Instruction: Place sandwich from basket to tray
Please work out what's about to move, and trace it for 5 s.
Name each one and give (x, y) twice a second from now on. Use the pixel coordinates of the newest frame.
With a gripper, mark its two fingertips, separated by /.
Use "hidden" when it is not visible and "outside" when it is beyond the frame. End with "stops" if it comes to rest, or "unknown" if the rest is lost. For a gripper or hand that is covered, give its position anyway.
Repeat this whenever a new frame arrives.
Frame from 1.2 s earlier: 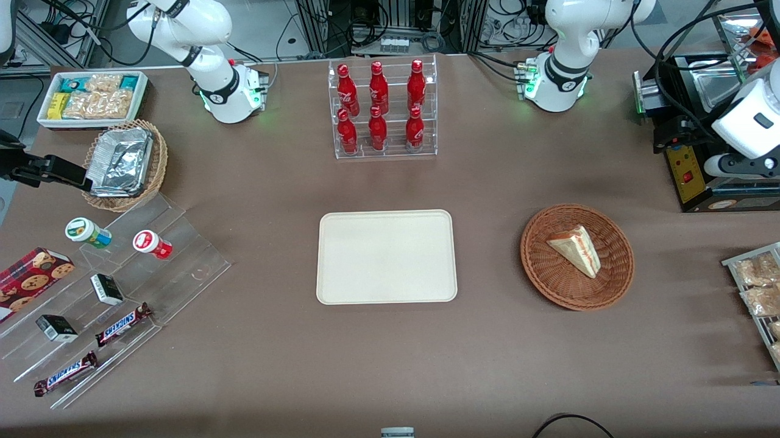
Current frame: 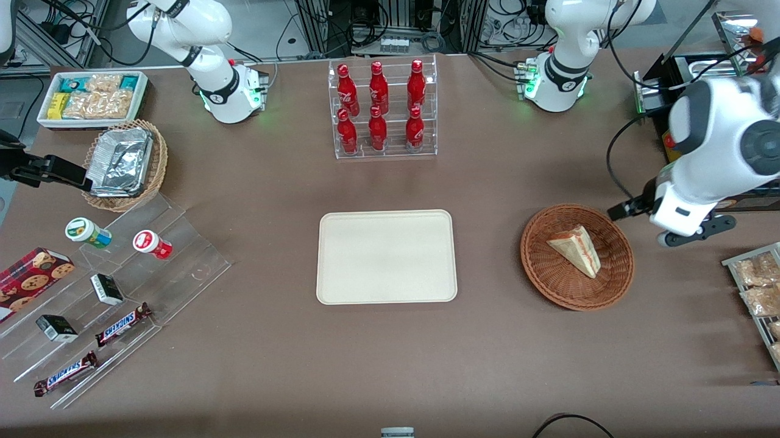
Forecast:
triangular wrapped sandwich: (578, 249) (578, 249) (578, 249) (578, 249) (576, 249) (556, 247) (495, 241) (421, 239) (387, 242) stops
gripper: (614, 216)/(652, 203) (587, 240)/(611, 218) (571, 249)/(594, 227) (566, 249)/(588, 228) (571, 244)/(578, 236) (554, 228)/(559, 225) (492, 215)/(497, 213) (408, 214)/(413, 213) (379, 226)/(384, 226) (382, 230)/(388, 230) (378, 231)/(396, 231)

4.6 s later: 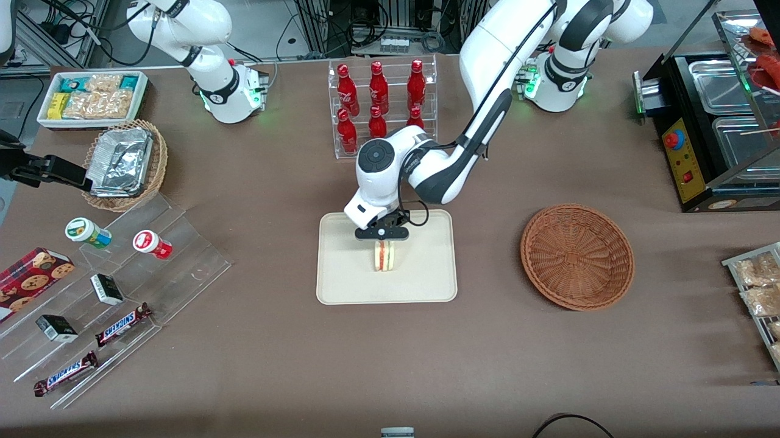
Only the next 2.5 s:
gripper: (383, 230)/(388, 230) (377, 231)/(398, 231) (399, 224)/(437, 217) (478, 196)/(521, 182) (590, 165)/(641, 160) (637, 143)/(689, 145)

